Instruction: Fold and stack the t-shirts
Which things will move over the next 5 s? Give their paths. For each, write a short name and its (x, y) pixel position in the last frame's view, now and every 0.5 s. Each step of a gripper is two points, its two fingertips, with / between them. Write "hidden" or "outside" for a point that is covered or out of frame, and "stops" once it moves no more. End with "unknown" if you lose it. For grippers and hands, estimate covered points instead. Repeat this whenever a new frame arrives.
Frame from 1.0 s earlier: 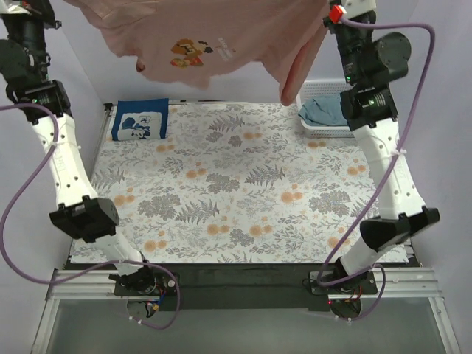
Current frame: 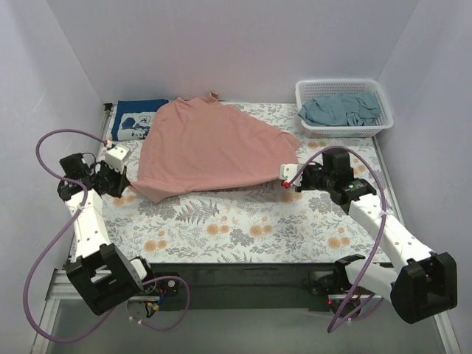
pink t-shirt: (209, 150) (213, 156) (217, 162) (217, 162) (219, 160) (220, 159) (221, 159) (221, 159) (221, 159) (220, 159) (217, 162)
robot's left gripper: (128, 181)/(130, 182) (138, 224)/(140, 226) (146, 199)/(153, 205) (156, 228)/(159, 235) (170, 159)/(173, 161) (162, 163)/(168, 166) (177, 169)/(184, 172) (177, 170)/(185, 174) (182, 174)/(183, 174) (178, 195)/(178, 196) (165, 226)/(170, 236)
robot's right gripper: (292, 172)/(292, 172) (303, 211)/(303, 203) (297, 202)/(299, 190) (297, 214)/(299, 206) (300, 210)/(302, 202) (293, 201)/(296, 193) (293, 201)/(296, 193) (293, 202)/(297, 195) (295, 206)/(298, 199) stops

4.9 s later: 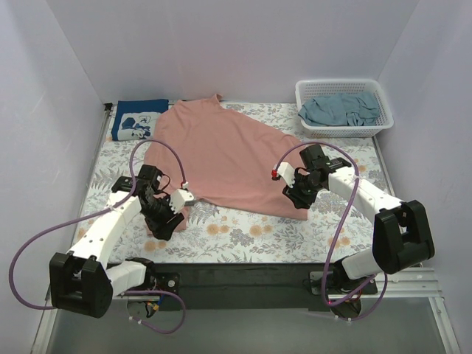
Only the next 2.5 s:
pink t-shirt: (217, 162) (216, 164) (216, 164) (217, 187) (217, 188) (219, 194)
robot's left gripper: (165, 229)/(170, 239) (161, 190)/(167, 192) (154, 203)/(157, 205) (154, 211)/(158, 214) (157, 204)/(162, 205) (154, 229)/(158, 231)
robot's right gripper: (296, 207)/(299, 200) (294, 205)/(297, 199) (297, 210)/(299, 205) (301, 212)/(302, 208) (298, 216)/(300, 212) (298, 217)/(300, 212)

